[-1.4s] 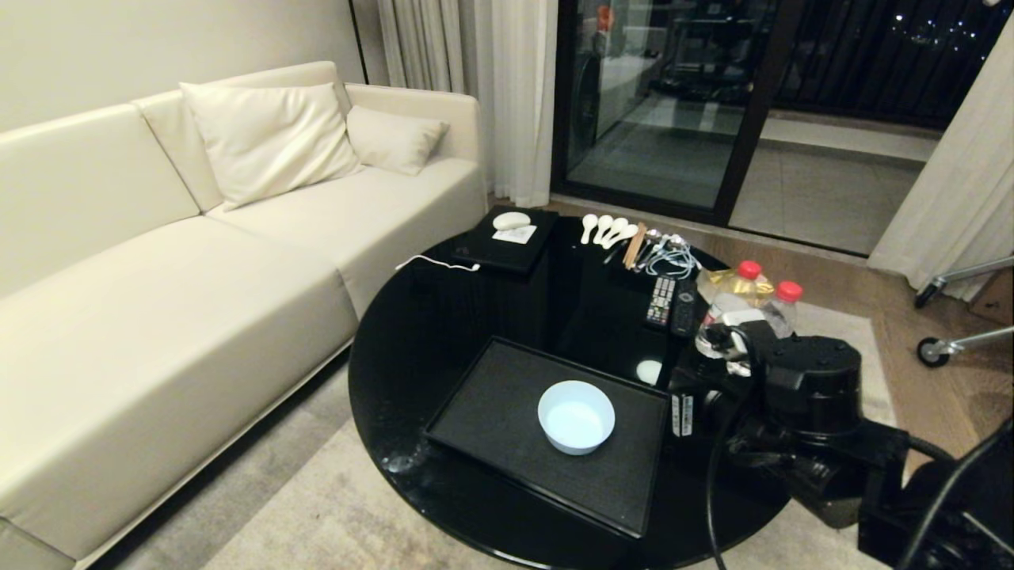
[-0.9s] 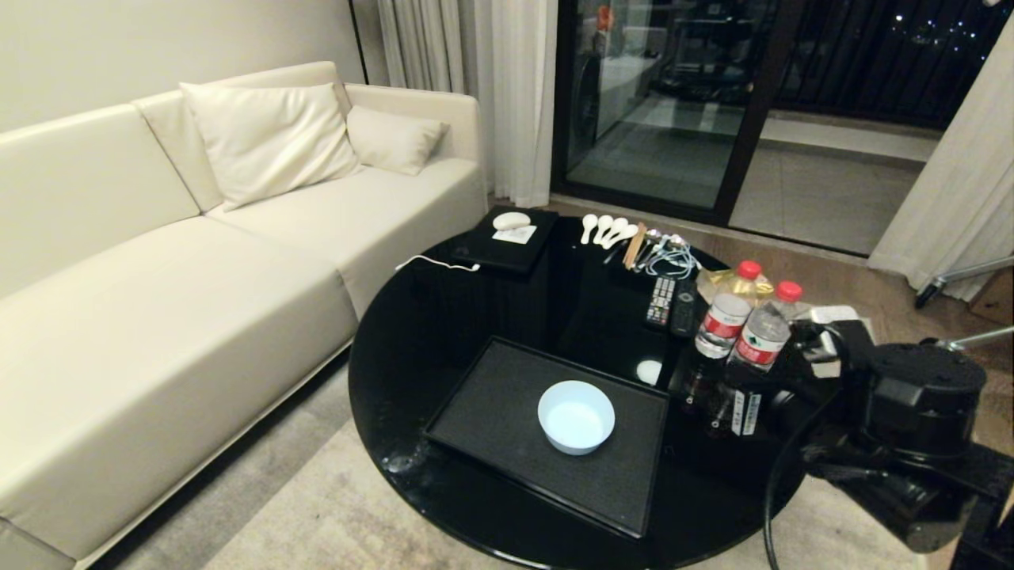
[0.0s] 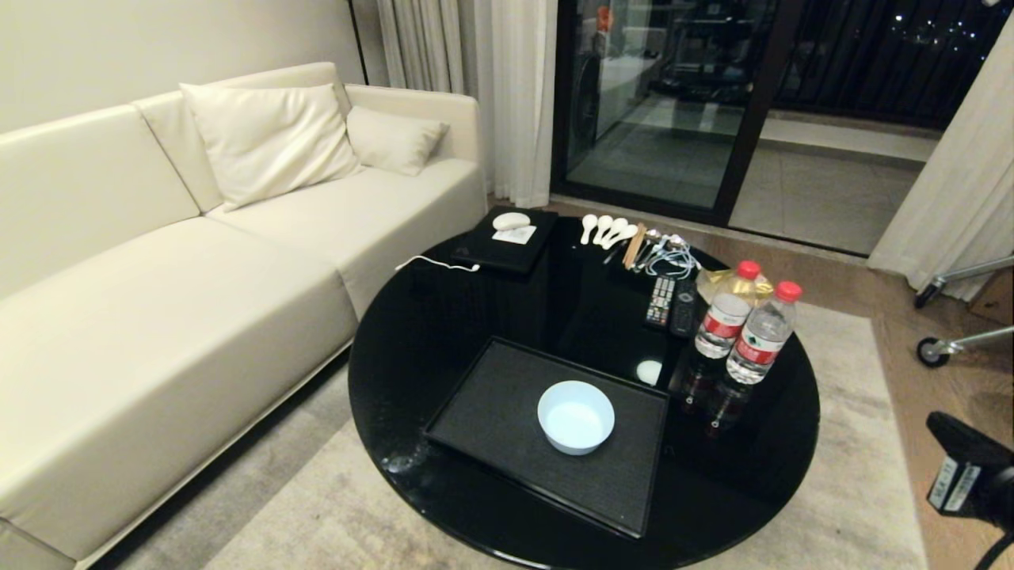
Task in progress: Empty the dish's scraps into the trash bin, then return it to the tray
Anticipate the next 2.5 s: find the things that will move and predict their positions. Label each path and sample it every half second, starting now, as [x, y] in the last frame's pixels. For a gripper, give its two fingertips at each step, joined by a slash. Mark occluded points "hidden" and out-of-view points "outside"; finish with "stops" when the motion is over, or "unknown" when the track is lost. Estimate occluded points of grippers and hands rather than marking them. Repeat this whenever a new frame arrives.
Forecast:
robot's right gripper: [930, 420]/[932, 420] [1000, 499]/[1002, 499] outside outside stops

